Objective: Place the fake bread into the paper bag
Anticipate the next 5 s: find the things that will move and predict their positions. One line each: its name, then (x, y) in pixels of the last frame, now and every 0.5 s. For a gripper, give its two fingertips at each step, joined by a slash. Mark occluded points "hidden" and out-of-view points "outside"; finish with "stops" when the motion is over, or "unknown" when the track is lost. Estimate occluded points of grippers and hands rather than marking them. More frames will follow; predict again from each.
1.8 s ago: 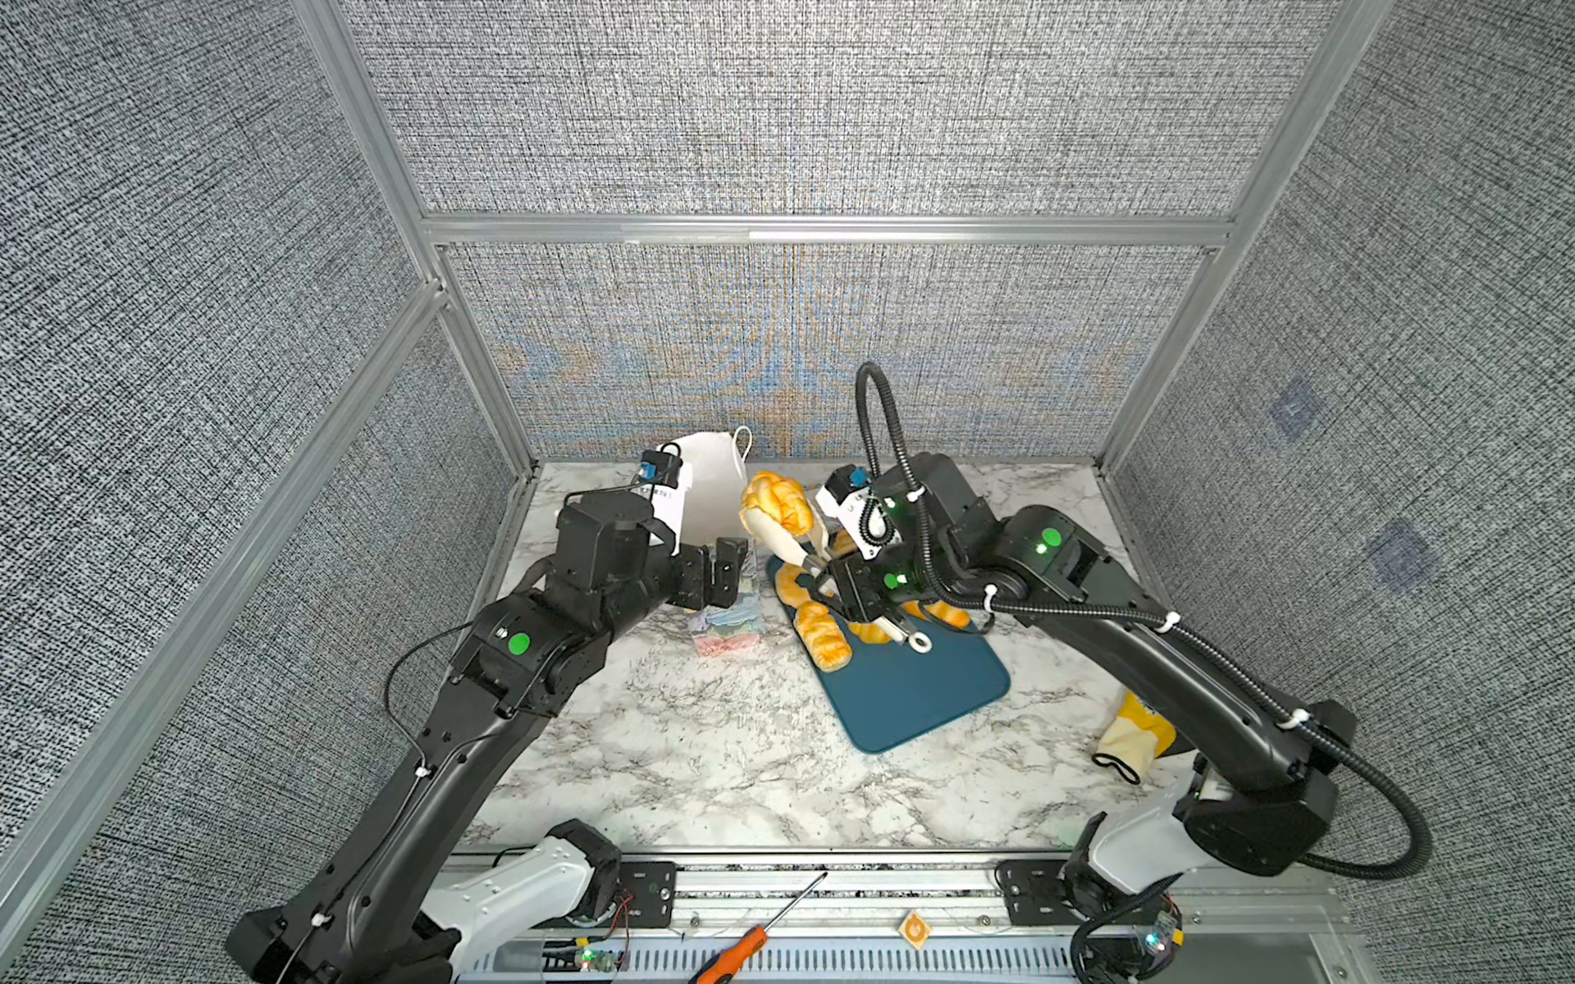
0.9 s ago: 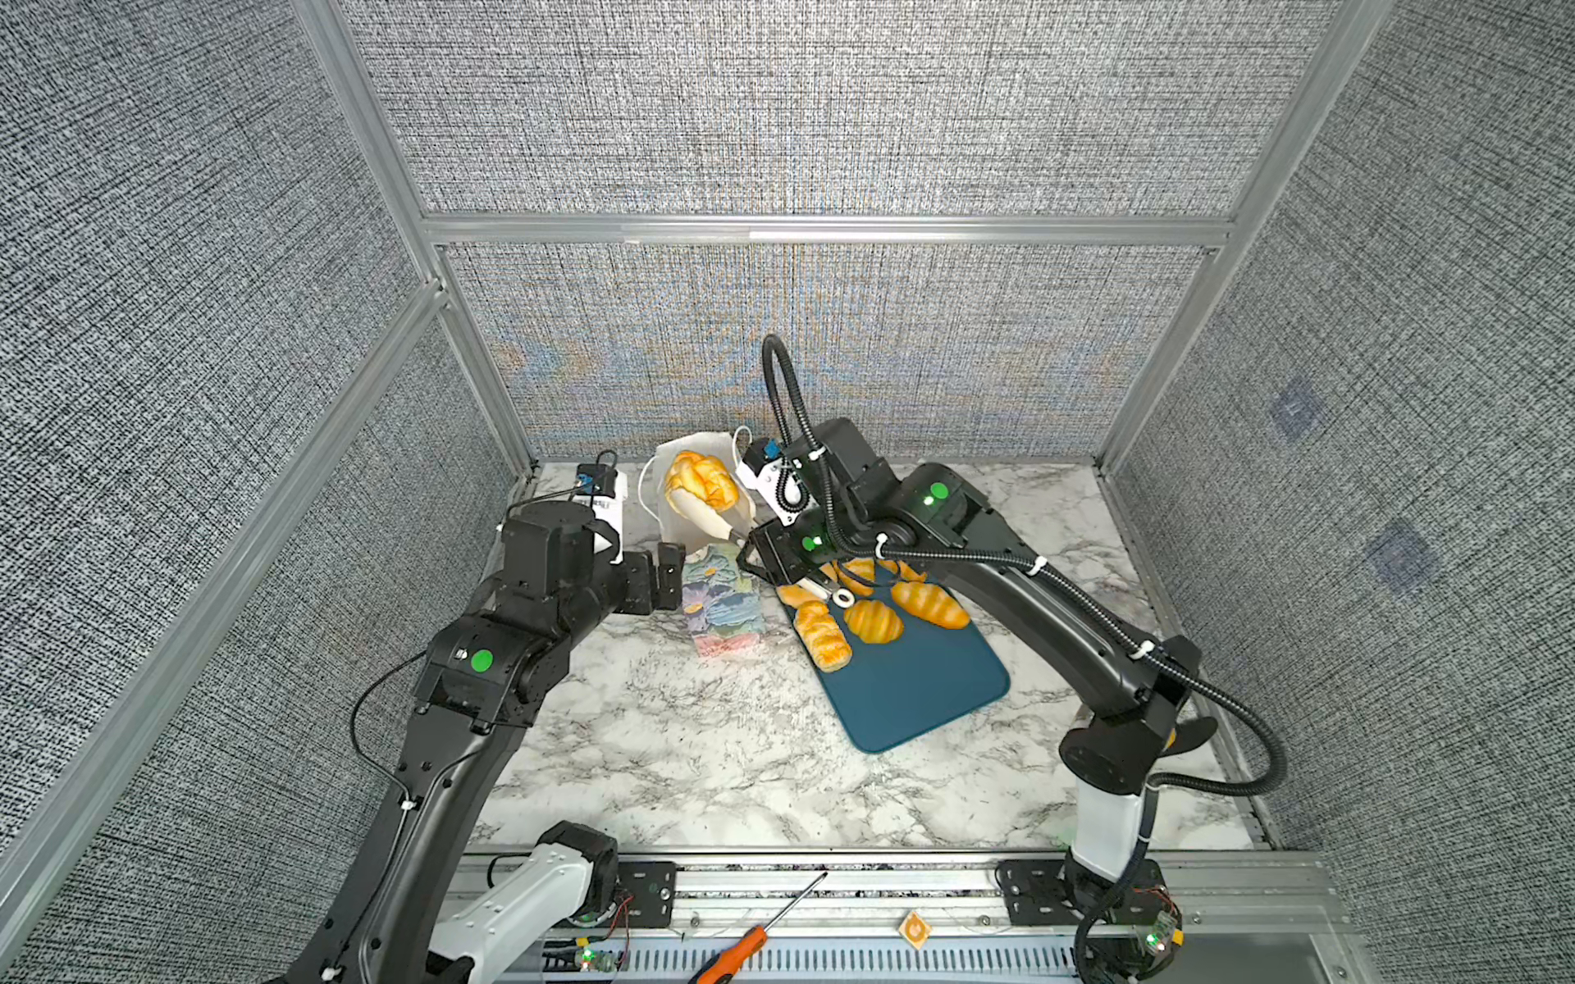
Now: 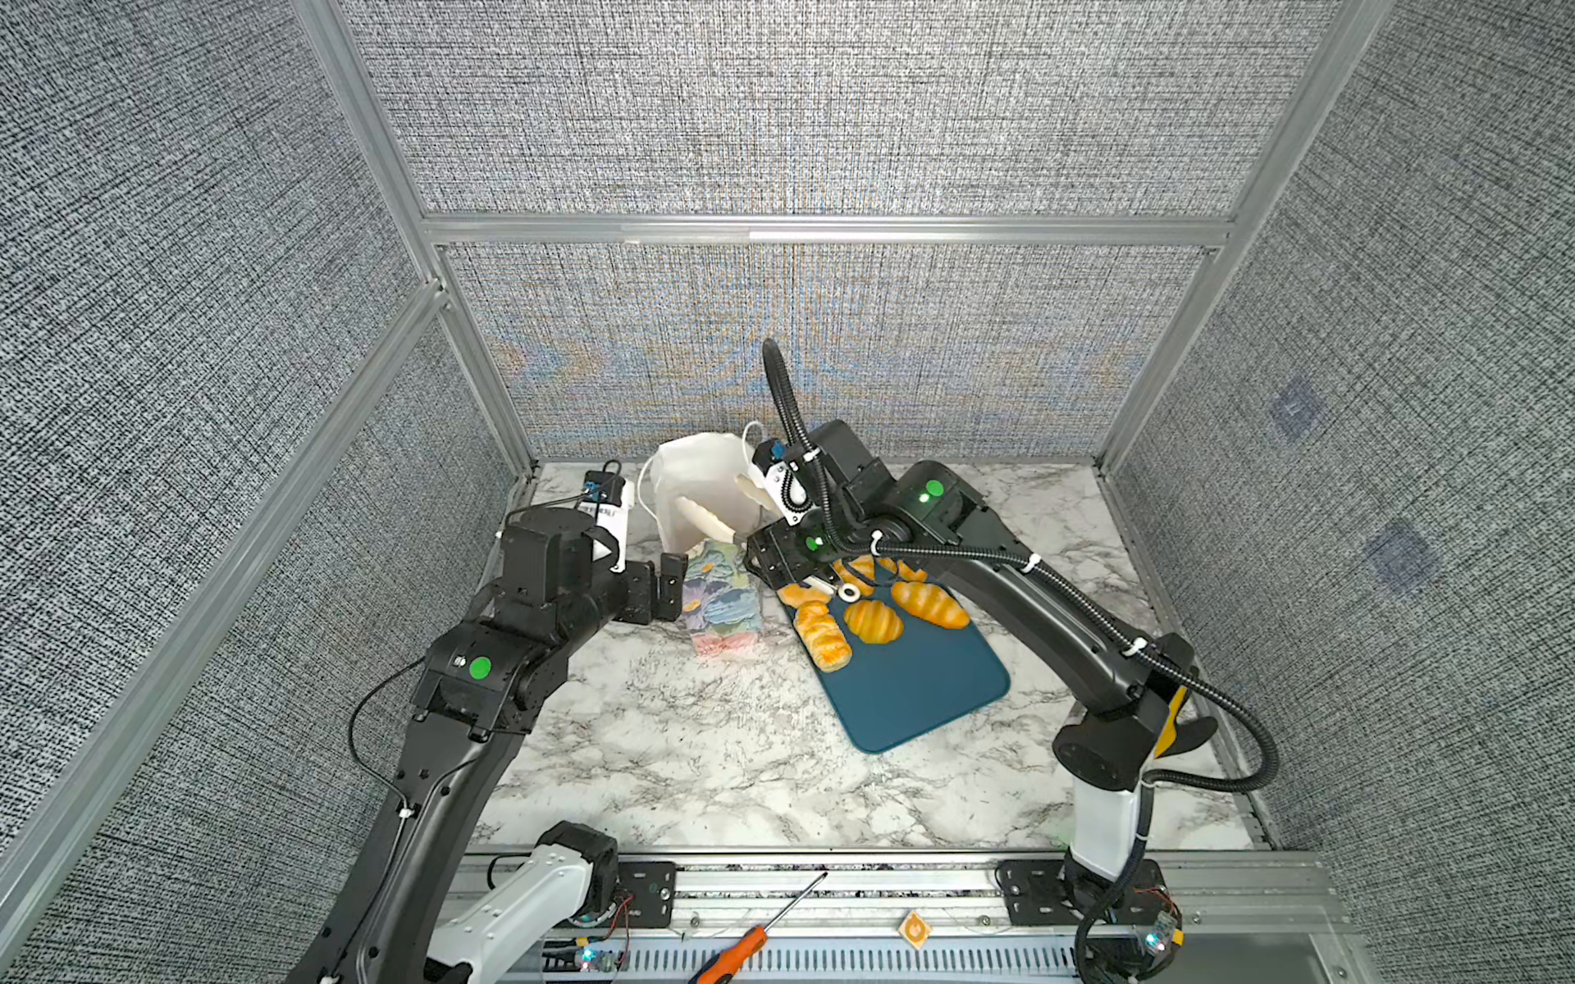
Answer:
long twisted bread: (822, 635) (822, 635) (822, 635) (822, 635) (822, 635) (822, 635) (822, 635) (822, 635) (825, 632) (830, 621) (830, 591)
robot's left gripper: (608, 550)/(684, 560) (620, 552)/(694, 562) (648, 559)/(720, 572) (687, 579)/(757, 596) (714, 597)/(782, 613) (719, 616)/(787, 630) (713, 622)/(782, 634) (710, 621)/(780, 633) (702, 621)/(772, 633) (693, 612)/(765, 624) (689, 599)/(762, 615)
robot's right gripper: (749, 562)/(794, 536) (774, 565)/(820, 536) (836, 610)/(884, 581) (871, 669)/(920, 645) (873, 712)/(921, 690) (858, 708)/(904, 686) (850, 699)/(892, 679) (853, 697)/(887, 678) (859, 694)/(882, 680) (862, 690)/(884, 678) (860, 666)/(883, 656)

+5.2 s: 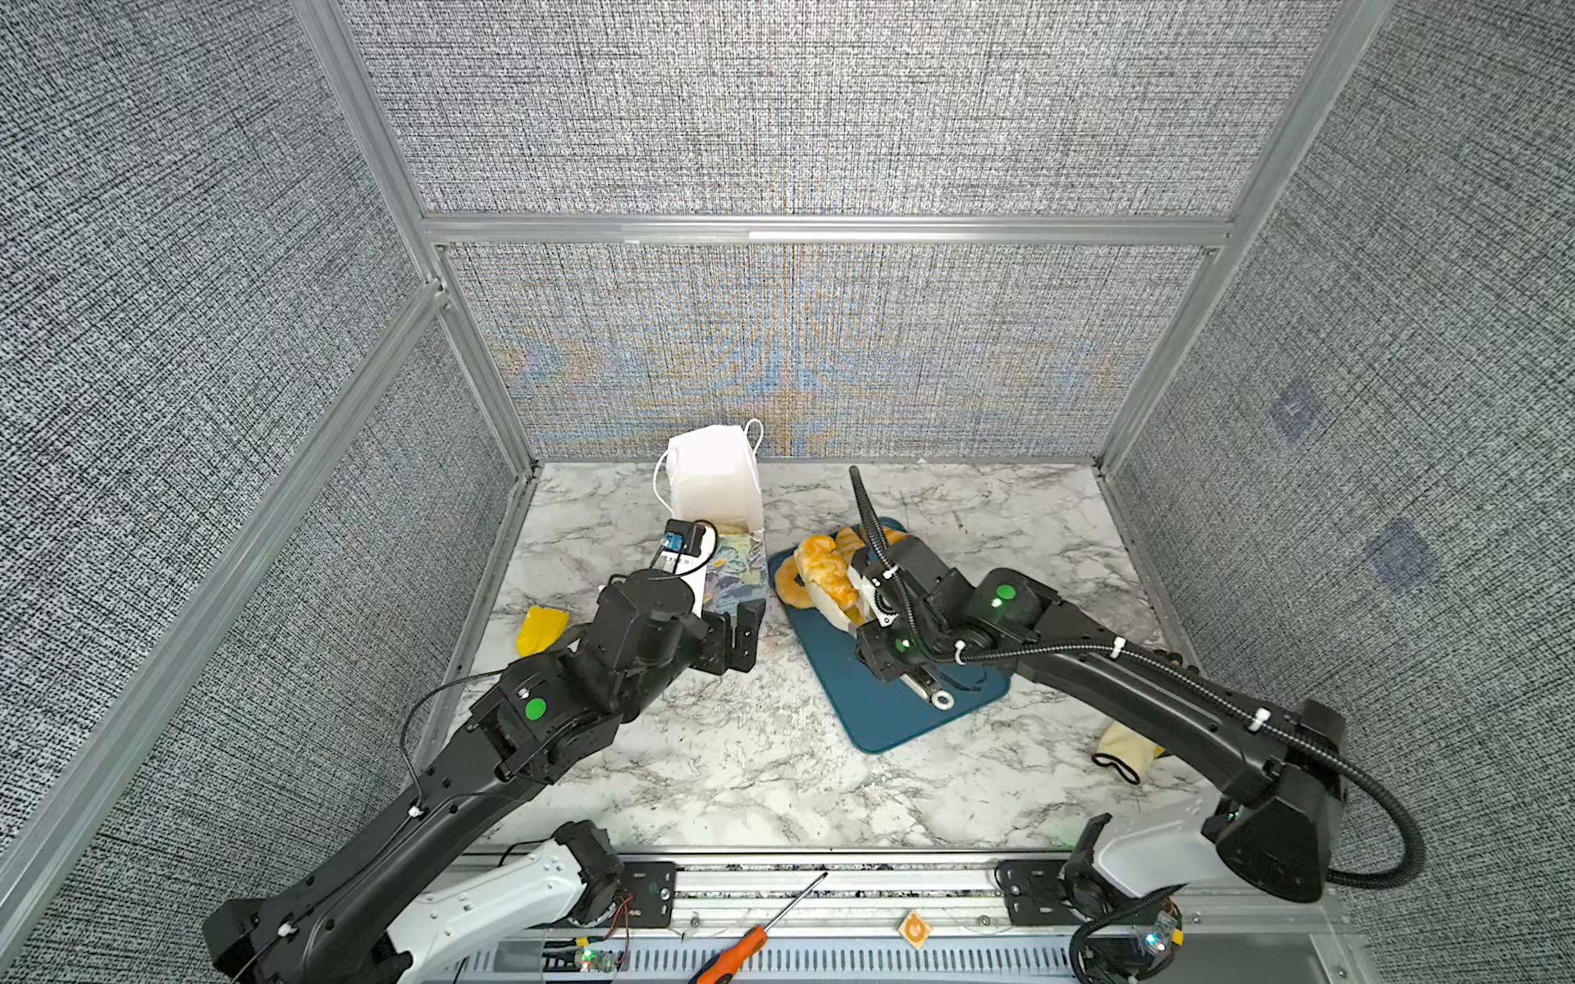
long twisted bread: (829, 576) (810, 523) (768, 493) (719, 470) (716, 475) (719, 539) stops
robot's left gripper: (688, 587)/(763, 604) (664, 567)/(742, 584) (646, 549)/(724, 564) (637, 549)/(715, 563) (634, 557)/(712, 571) (635, 561)/(712, 574) (645, 564)/(720, 578) (679, 569)/(749, 584) (725, 578)/(792, 597) (744, 582)/(809, 604) (759, 591)/(824, 615)
robot's right gripper: (858, 654)/(881, 643) (846, 615)/(870, 604) (813, 584)/(836, 570) (763, 560)/(786, 546) (764, 557)/(795, 540) (767, 555)/(805, 535) (806, 563)/(846, 539) (867, 602)/(909, 575) (908, 639)/(952, 615) (938, 648)/(984, 633) (945, 663)/(992, 652)

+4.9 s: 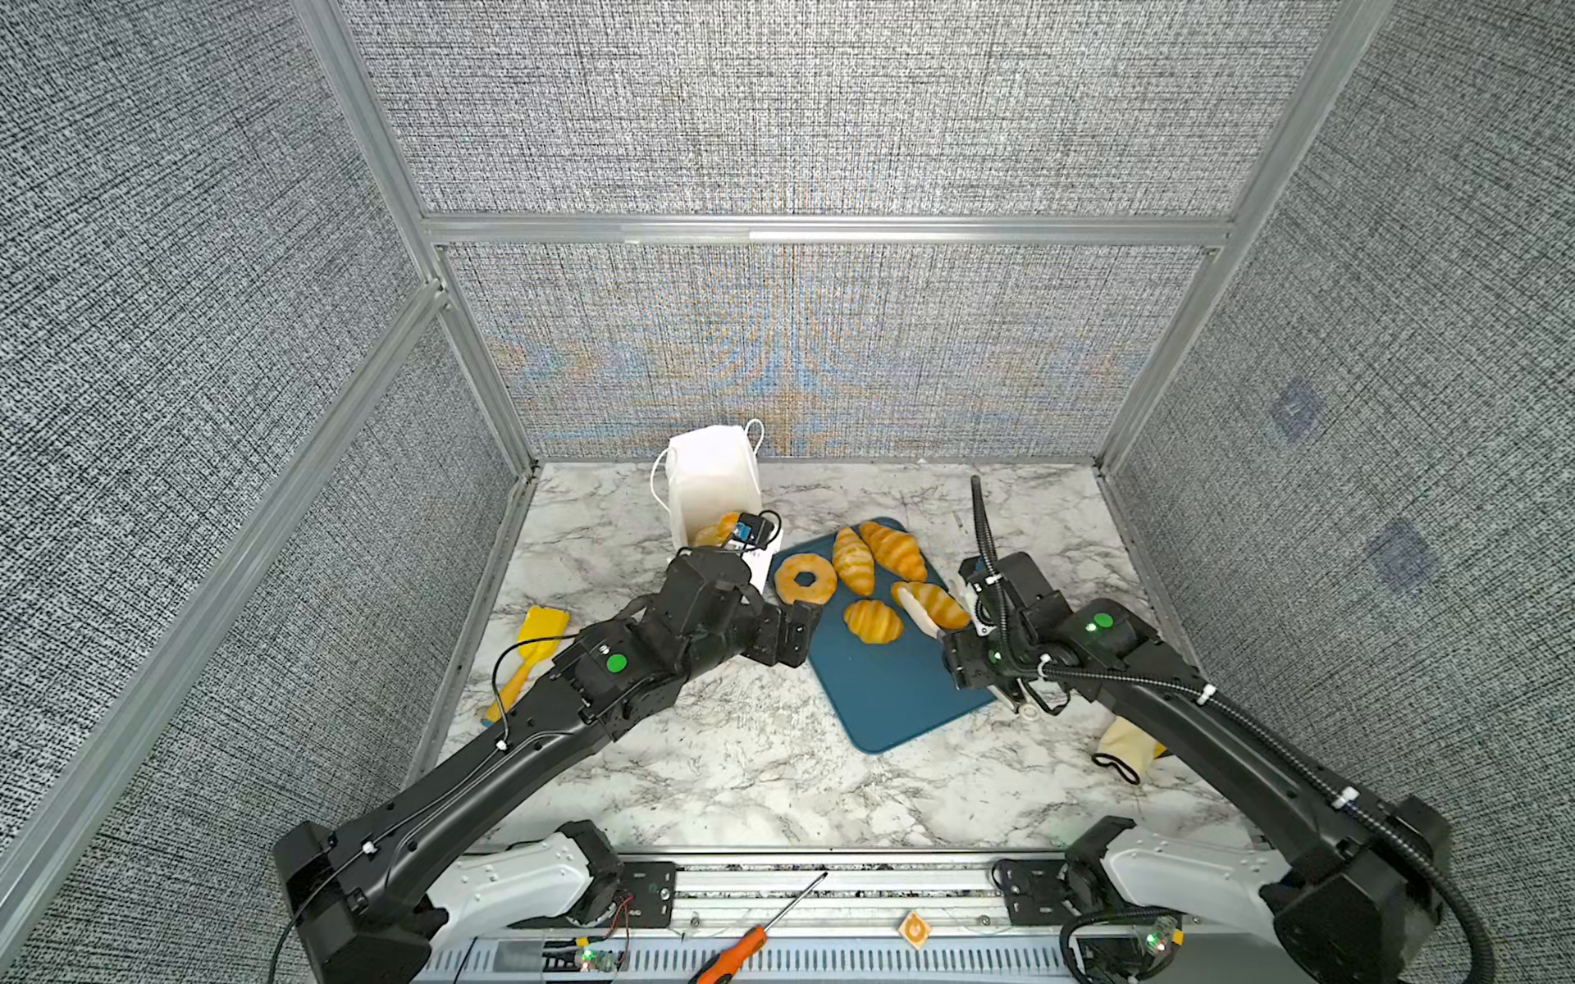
robot's right gripper: (946, 660)/(993, 648) (928, 672)/(972, 661) (914, 670)/(956, 660) (904, 676)/(943, 665) (897, 681)/(935, 669) (907, 685)/(949, 667) (901, 688)/(940, 665) (896, 681)/(935, 656) (885, 672)/(922, 646) (890, 675)/(917, 656) (891, 672)/(914, 657)

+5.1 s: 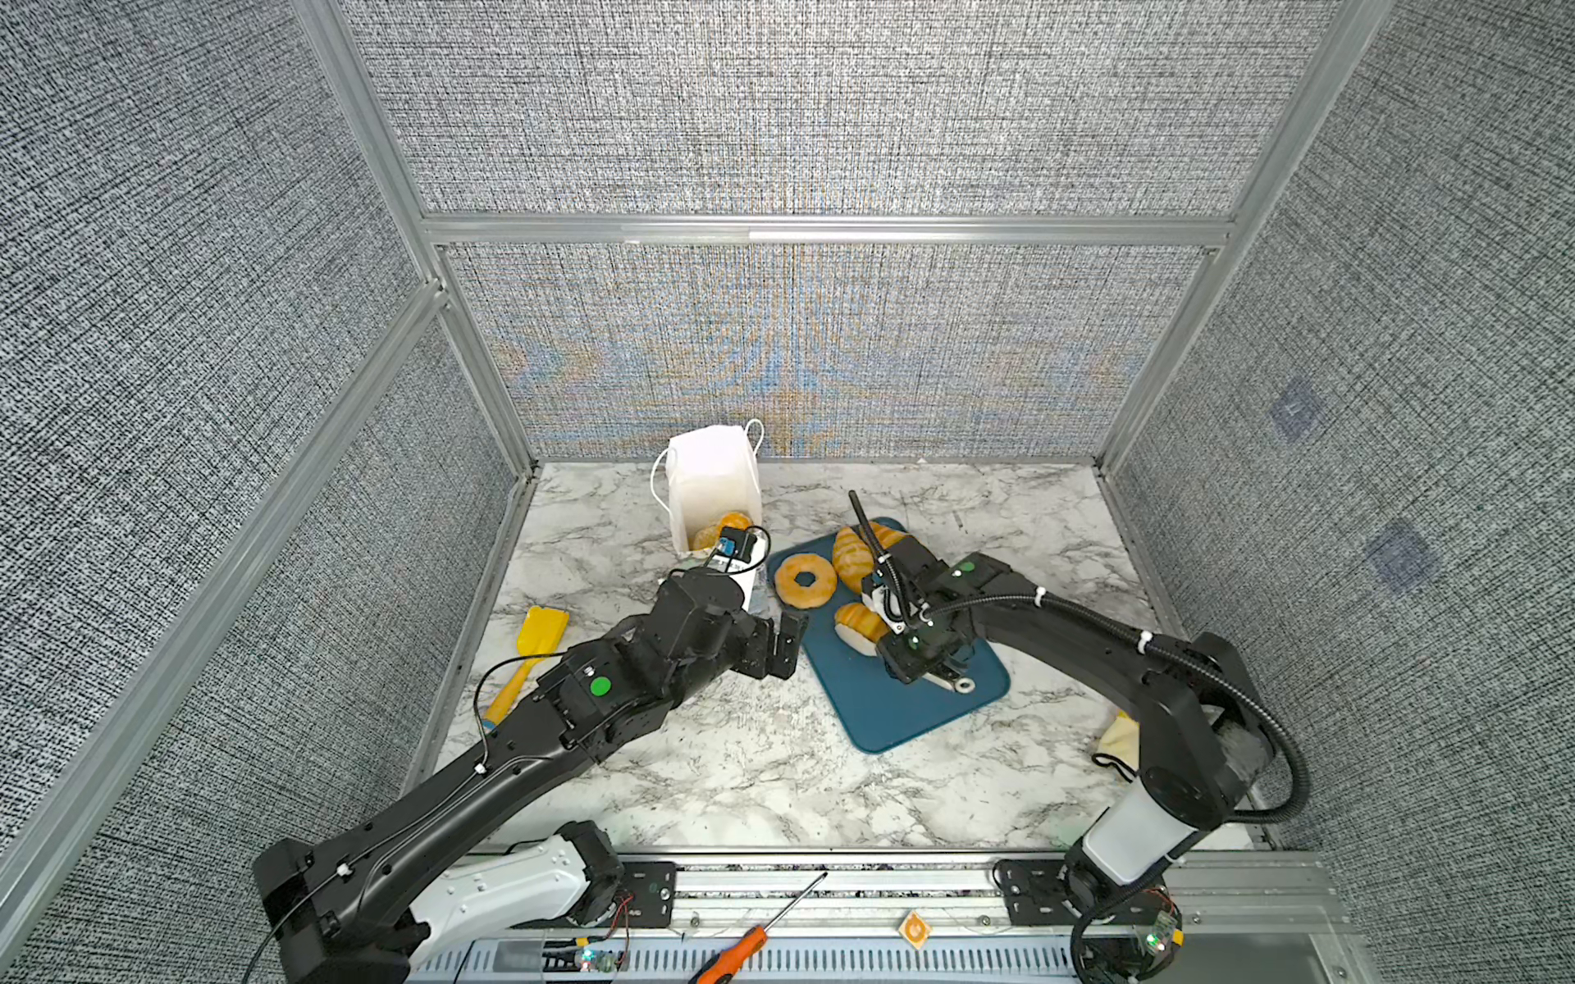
round ridged bread roll: (861, 625) (861, 604) (851, 575) (828, 534) (795, 499) (740, 481) (713, 480) hidden hidden hidden hidden
robot's left gripper: (736, 598)/(806, 619) (726, 592)/(798, 612) (711, 573)/(785, 595) (686, 564)/(764, 583) (663, 542)/(744, 557) (630, 538)/(713, 546) (617, 547)/(698, 554) (618, 554)/(698, 560) (623, 549)/(702, 556) stops
robot's right gripper: (891, 672)/(914, 657) (891, 659)/(915, 644) (881, 631)/(906, 616) (864, 599)/(890, 581) (838, 564)/(865, 546) (785, 555)/(810, 534) (752, 548)/(777, 529) (752, 548)/(781, 528) (754, 551)/(792, 526) (762, 547)/(801, 520) (797, 561)/(835, 531)

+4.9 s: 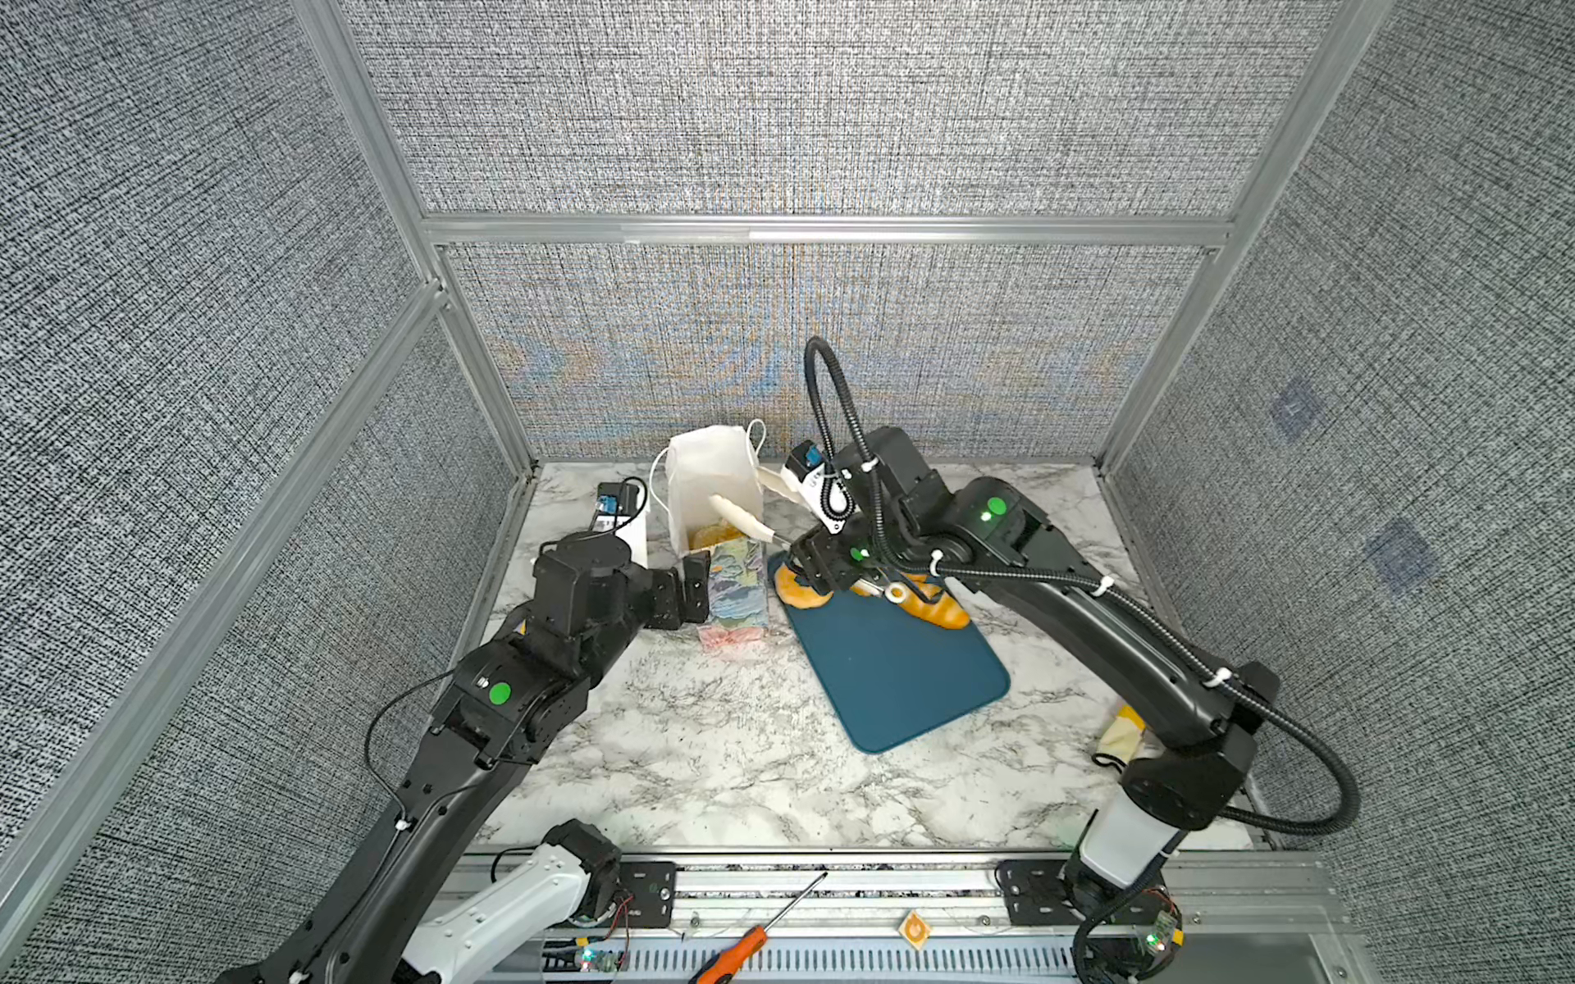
robot's left gripper: (630, 551)/(707, 556) (659, 550)/(731, 555) (709, 558)/(778, 571) (745, 571)/(812, 586) (765, 578)/(830, 595) stops
robot's right gripper: (790, 559)/(828, 529) (864, 586)/(904, 556) (948, 605)/(992, 586) (974, 622)/(1020, 611) (962, 637)/(1004, 629) (947, 652)/(987, 644) (940, 661)/(980, 652) (938, 664)/(978, 652) (932, 657)/(972, 644) (927, 652)/(966, 636) (933, 649)/(960, 636)

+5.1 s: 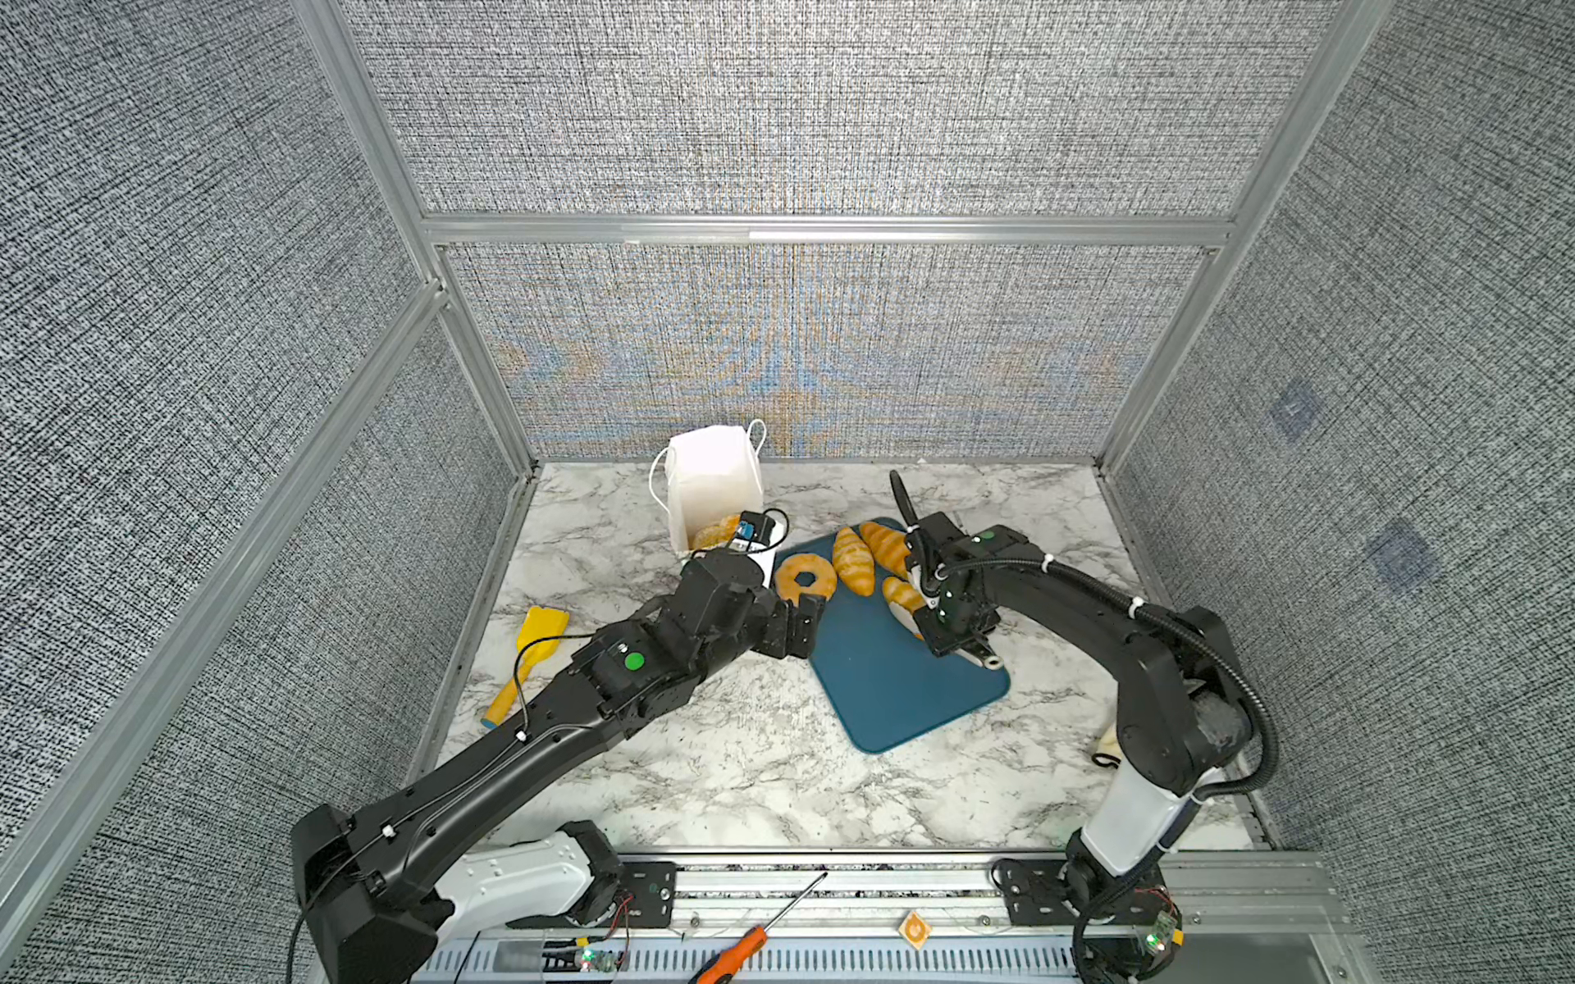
oval striped bread loaf: (908, 605) (908, 600) (911, 590) (901, 578) (874, 563) (839, 526) (815, 480) (733, 467) (705, 461) (709, 468) hidden
robot's left gripper: (757, 584)/(823, 602) (753, 583)/(821, 602) (751, 580)/(819, 600) (744, 574)/(813, 594) (724, 562)/(798, 582) (690, 548)/(766, 565) (661, 536)/(740, 551) (632, 539)/(712, 551) (622, 550)/(702, 560) stops
robot's right gripper: (934, 649)/(960, 636) (932, 648)/(956, 638) (932, 643)/(956, 634) (924, 636)/(948, 627) (898, 621)/(922, 611) (872, 594)/(896, 582) (849, 558)/(872, 545) (780, 548)/(803, 533) (747, 537)/(770, 521) (750, 535)/(774, 519) (751, 541)/(788, 518)

